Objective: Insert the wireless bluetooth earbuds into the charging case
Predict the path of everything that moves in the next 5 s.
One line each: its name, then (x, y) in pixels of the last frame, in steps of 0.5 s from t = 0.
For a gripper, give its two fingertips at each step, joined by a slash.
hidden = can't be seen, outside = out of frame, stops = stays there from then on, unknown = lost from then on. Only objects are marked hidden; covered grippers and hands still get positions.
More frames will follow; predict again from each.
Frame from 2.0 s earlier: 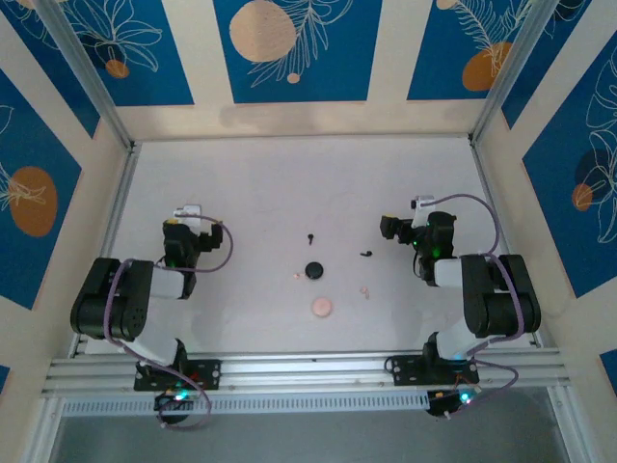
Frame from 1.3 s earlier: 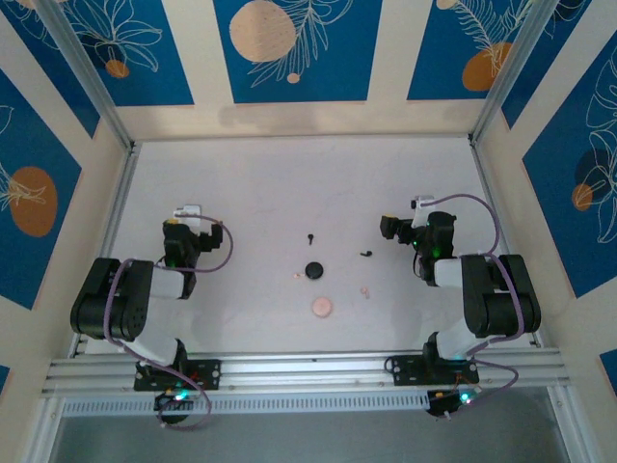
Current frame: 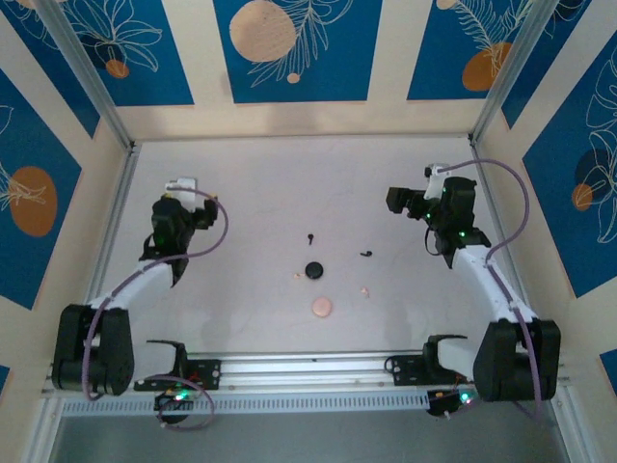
pink charging case: (322, 307) (322, 307) (322, 307) (322, 306) (321, 300) (321, 295) (314, 269) (315, 241) (313, 225) (308, 217) (299, 220)
robot's left gripper: (182, 194)/(210, 196) (214, 209)/(236, 212) (218, 223)/(239, 224) (220, 224)/(241, 224) (219, 223)/(240, 223) (216, 222)/(237, 222) (230, 226)/(246, 228) (249, 227)/(261, 235) (269, 229)/(278, 242) (281, 232)/(290, 247) (286, 227)/(295, 241)
robot's right gripper: (393, 190)/(424, 192) (348, 238)/(373, 238) (322, 298)/(349, 297) (310, 301)/(335, 301) (311, 304)/(331, 304) (315, 307)/(331, 307) (308, 266)/(322, 268) (308, 239)/(319, 241) (306, 220)/(317, 221) (301, 215)/(311, 214) (293, 220)/(301, 219)

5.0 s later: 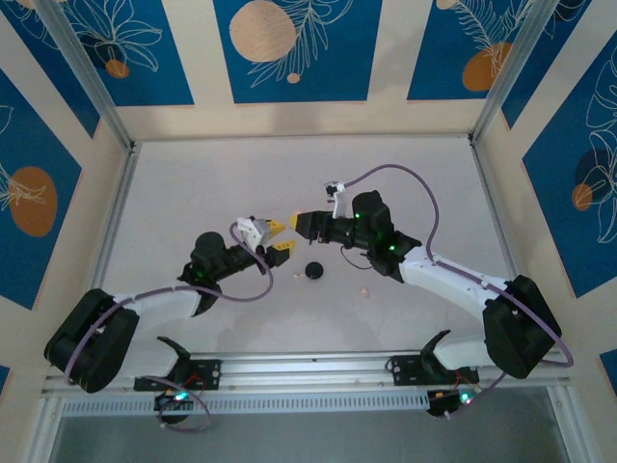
pink charging case: (299, 220) (293, 228) (292, 229) (293, 230) (298, 234) (302, 246) (300, 251) (299, 254) (297, 261) stops
robot's left gripper: (286, 227)/(295, 241) (287, 223)/(296, 236) (291, 227)/(296, 235) (292, 226)/(297, 234) (298, 233)/(300, 239) (302, 247)/(302, 252) (301, 251)/(301, 257) (300, 249)/(299, 260) (291, 248)/(293, 267) (291, 260)/(292, 275) (292, 266)/(292, 272)
robot's right gripper: (293, 219)/(301, 219) (289, 226)/(298, 226) (288, 226)/(297, 226) (287, 228)/(296, 228) (308, 229)/(321, 220) (316, 260)/(319, 239) (310, 261)/(308, 246) (304, 256)/(304, 252) (307, 263)/(307, 260) (301, 268)/(301, 265) (298, 268)/(297, 255)

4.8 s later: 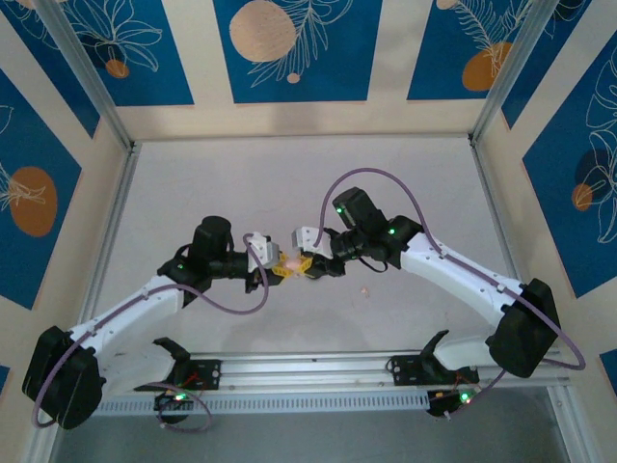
pink charging case: (293, 263) (293, 261) (289, 258) (289, 260) (289, 261) (288, 262) (288, 262) (288, 262) (300, 262) (310, 258) (312, 251)
pink earbud: (364, 292) (364, 292) (364, 292) (364, 292) (364, 292) (364, 292) (366, 293) (367, 293) (366, 277) hidden hidden
robot's left gripper: (292, 266)/(292, 272) (292, 266)/(292, 271) (289, 263)/(290, 268) (289, 264)/(290, 268) (287, 267)/(289, 271) (287, 267)/(289, 271) (288, 266)/(289, 271) (288, 267)/(289, 271) (298, 267)/(300, 271) (310, 262)/(311, 266) (313, 255)/(315, 259)
robot's right gripper: (299, 268)/(299, 263) (303, 254)/(303, 240) (314, 235)/(319, 225) (340, 259)/(352, 258) (358, 285)/(370, 285) (360, 288)/(371, 288) (361, 291)/(370, 291) (363, 290)/(370, 290) (357, 273)/(363, 274) (344, 250)/(350, 251) (333, 239)/(338, 240)

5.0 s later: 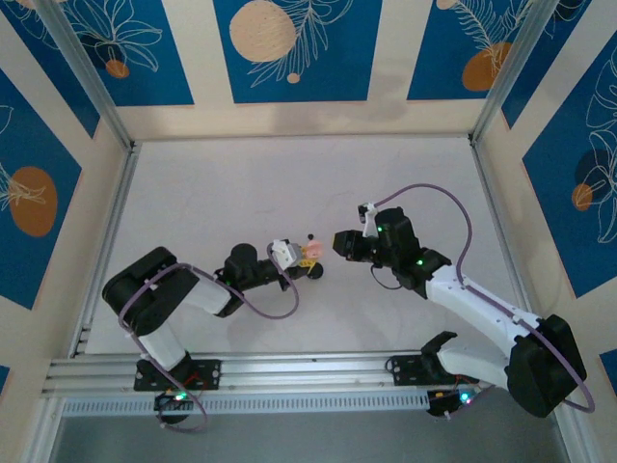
robot's right gripper: (333, 239)/(338, 240) (321, 238)/(326, 237) (318, 241)/(323, 241) (317, 243)/(322, 242) (312, 244)/(323, 242) (313, 242)/(327, 239) (322, 232)/(332, 230) (319, 238)/(326, 236) (318, 237)/(324, 235) (317, 238)/(323, 237) (318, 241)/(322, 240)

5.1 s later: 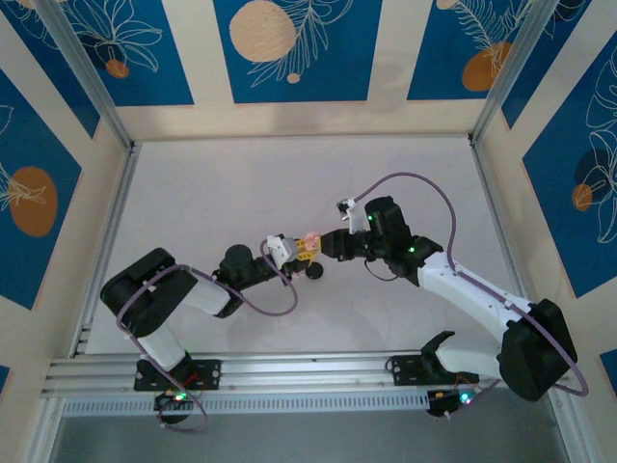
pink charging case: (312, 241) (312, 242) (311, 242) (310, 243) (309, 244) (308, 245) (308, 245) (305, 239) (293, 241) stops
pink earbud: (315, 240) (315, 240) (314, 240) (314, 241) (313, 242) (312, 243) (330, 285) (324, 288) stops
robot's left gripper: (313, 246)/(315, 250) (313, 246)/(315, 250) (313, 247)/(315, 251) (312, 247)/(314, 251) (312, 248)/(314, 252) (311, 249)/(313, 253) (311, 249)/(313, 253) (306, 243)/(308, 247) (293, 246)/(296, 250) stops
robot's right gripper: (318, 243)/(322, 242) (318, 236)/(326, 234) (314, 237)/(323, 234) (316, 238)/(321, 237) (315, 240)/(320, 239) (313, 241)/(318, 239) (302, 254)/(307, 252) (310, 250)/(318, 247) (328, 271)/(339, 272) (323, 284)/(335, 287) (319, 285)/(330, 288)

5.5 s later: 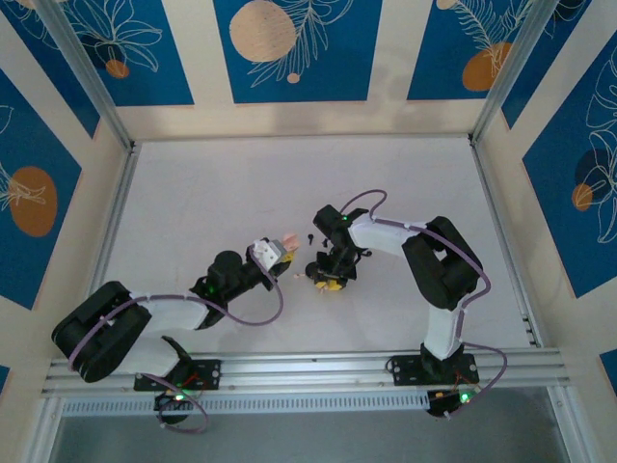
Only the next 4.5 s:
pink charging case: (289, 243) (292, 251) (292, 249) (291, 248) (290, 248) (290, 250) (294, 252) (300, 249) (302, 245) (302, 244)
pink earbud: (324, 288) (324, 288) (324, 288) (324, 288) (325, 290) (325, 289) hidden hidden (310, 240) (308, 241)
robot's left gripper: (289, 249)/(292, 252) (292, 255)/(295, 258) (293, 253)/(296, 257) (290, 253)/(293, 256) (290, 253)/(293, 257) (289, 255)/(292, 259) (293, 259)/(295, 263) (302, 253)/(305, 257) stops
robot's right gripper: (321, 286)/(329, 287) (325, 280)/(332, 281) (324, 278)/(333, 280) (323, 285)/(334, 286) (323, 286)/(332, 287) (325, 286)/(330, 286) (327, 261)/(332, 262) (320, 238)/(325, 239) (310, 235)/(315, 235) (309, 237)/(314, 237)

